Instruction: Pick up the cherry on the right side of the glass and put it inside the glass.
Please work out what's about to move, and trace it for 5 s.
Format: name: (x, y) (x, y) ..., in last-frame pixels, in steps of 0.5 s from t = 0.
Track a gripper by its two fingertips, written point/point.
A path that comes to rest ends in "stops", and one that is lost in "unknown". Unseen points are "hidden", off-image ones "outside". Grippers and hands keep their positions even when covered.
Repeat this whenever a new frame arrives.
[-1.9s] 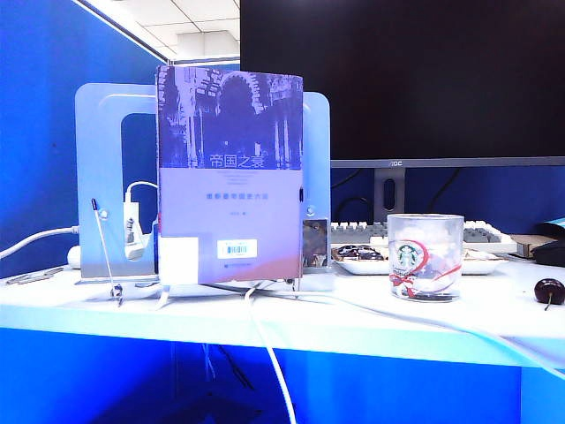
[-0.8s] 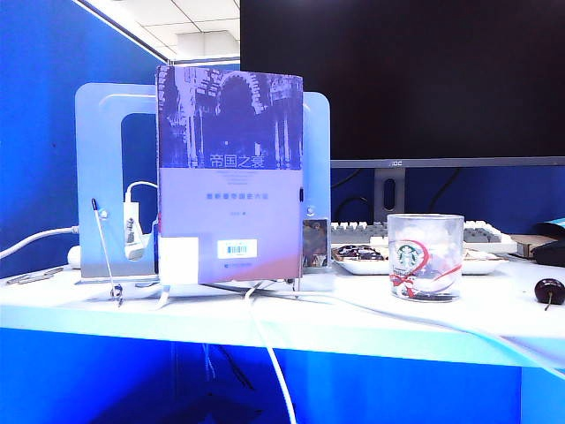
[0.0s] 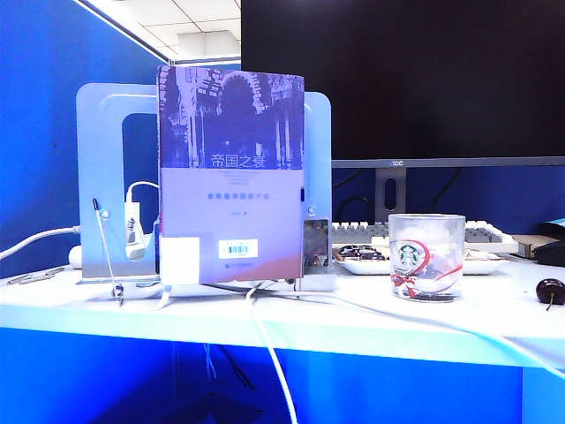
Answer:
dark red cherry: (551, 291) (551, 291) (551, 291) (551, 291) (551, 291) (551, 291) (553, 291) (559, 291) (559, 291) (536, 218) (501, 167)
robot's right gripper: outside outside (548, 191)/outside (533, 232)/outside (539, 285)/outside (537, 293)/outside (550, 300)/outside (563, 300)/outside (563, 300)/outside (536, 231)/(560, 231) (493, 143)/(514, 148)

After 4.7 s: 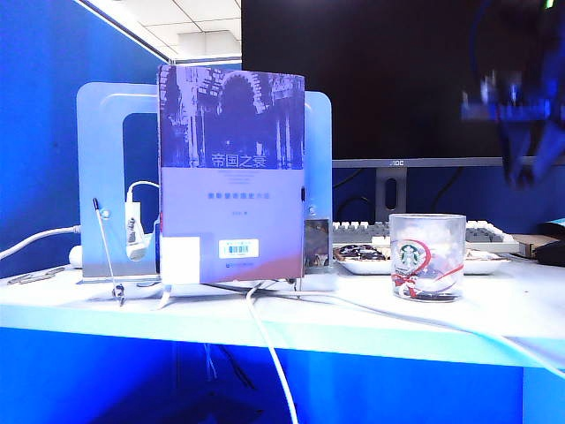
dark red cherry: (523, 178) (480, 158) (438, 138) (430, 176) (429, 231) (424, 277) stops
robot's right gripper: (523, 187)/(546, 188) (460, 128)/(478, 138) (440, 133)/(458, 145) (432, 179)/(451, 189) (431, 206)/(451, 215) (415, 198)/(463, 220) (424, 118)/(428, 120) outside outside outside outside

